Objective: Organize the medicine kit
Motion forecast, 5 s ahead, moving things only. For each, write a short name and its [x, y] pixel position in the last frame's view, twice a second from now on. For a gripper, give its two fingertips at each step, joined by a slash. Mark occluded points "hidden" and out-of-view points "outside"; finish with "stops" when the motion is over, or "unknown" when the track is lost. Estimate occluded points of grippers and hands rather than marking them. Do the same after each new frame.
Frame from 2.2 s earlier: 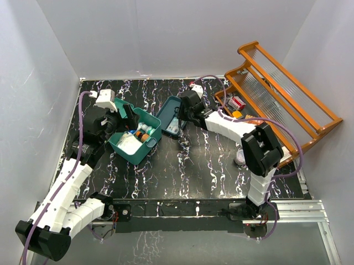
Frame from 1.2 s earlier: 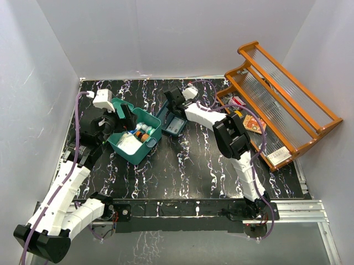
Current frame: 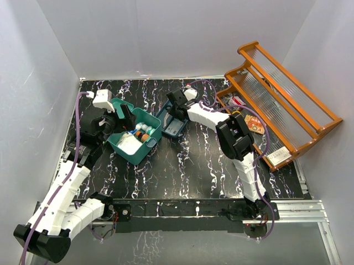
green medicine box with hinged lid: [131, 132] [131, 132] [131, 132] [131, 132] [131, 132] [131, 132] [131, 132] [132, 132] [136, 134] [141, 134] [145, 134]
blue insert tray with scissors and packets: [174, 118] [173, 119] [173, 119] [174, 120] [181, 122] [188, 126] [189, 126] [190, 125] [194, 121] [202, 107] [185, 101]
robot's left gripper: [115, 117]/[135, 115] [115, 117]/[135, 115] [115, 117]/[135, 115] [115, 117]/[135, 115] [116, 119]/[137, 116] [116, 124]/[136, 122] [109, 129]/[127, 125] [116, 128]/[129, 126] [127, 134]/[138, 130] [136, 136]/[144, 132] [141, 135]/[147, 132]
robot's right gripper: [173, 114]/[177, 116] [171, 114]/[176, 116] [170, 116]/[174, 117] [173, 118]/[175, 119] [183, 122]/[184, 122] [188, 127]/[191, 127] [189, 128]/[190, 128] [189, 127]/[191, 127] [195, 125]/[196, 125] [204, 109]/[205, 109] [186, 105]/[187, 105]

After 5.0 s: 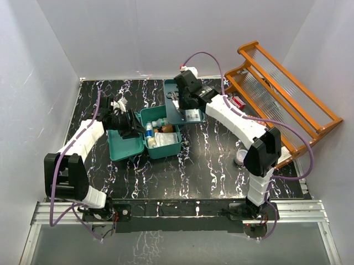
blue insert tray with scissors and packets: [184, 101] [162, 116] [160, 121] [160, 123] [160, 125] [160, 126] [160, 126] [160, 126] [160, 126] [162, 125] [166, 124]
robot's left gripper: [139, 135]/[145, 131] [113, 123]/[123, 117] [109, 126]/[120, 120] [109, 127]/[121, 121] [109, 128]/[121, 121] [109, 128]/[121, 121] [109, 128]/[122, 121] [102, 137]/[117, 126] [106, 150]/[116, 135] [112, 139]/[117, 125] [112, 132]/[117, 119]
robot's right gripper: [183, 105]/[185, 105] [163, 119]/[164, 119] [161, 124]/[163, 123] [161, 125]/[162, 125] [160, 126]/[162, 126] [161, 130]/[163, 129] [161, 131]/[163, 130] [156, 126]/[166, 124] [170, 115]/[183, 115] [174, 115]/[186, 117] [169, 116]/[180, 118]

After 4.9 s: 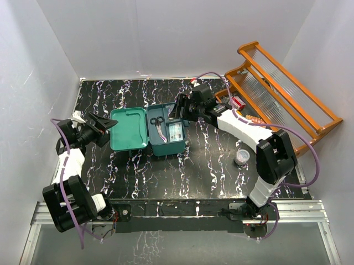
green medicine box with hinged lid: [150, 129] [151, 126] [155, 125] [162, 125] [167, 128] [165, 128] [161, 128] stops
robot's left gripper: [113, 134]/[117, 121] [113, 124]/[116, 112] [124, 120]/[129, 108] [142, 118]/[148, 108] [151, 115]/[155, 105] [142, 121]/[152, 112] [145, 125]/[152, 119] stops
robot's right gripper: [170, 116]/[181, 118] [171, 114]/[182, 117] [186, 111]/[197, 115] [191, 110]/[202, 115] [198, 107]/[209, 113] [182, 116]/[189, 118] [176, 121]/[178, 122] [174, 119]/[185, 123] [175, 119]/[188, 126] [172, 119]/[180, 128] [176, 120]/[182, 126]

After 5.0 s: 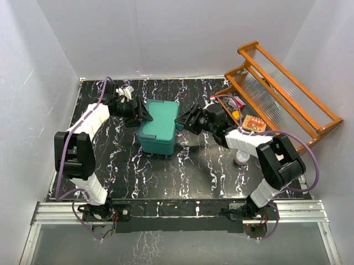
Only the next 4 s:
robot's left gripper: [142, 125]/[152, 120] [142, 125]/[152, 120] [142, 125]/[152, 120] [142, 125]/[152, 120] [142, 125]/[152, 120] [143, 126]/[152, 120] [135, 120]/[148, 115] [109, 109]/[129, 106] [86, 119]/[110, 117]
robot's right gripper: [176, 120]/[182, 126] [175, 120]/[182, 125] [175, 120]/[180, 123] [176, 120]/[179, 122] [173, 120]/[180, 124] [171, 120]/[179, 125] [176, 118]/[188, 124] [202, 111]/[222, 114] [242, 112]/[266, 117]

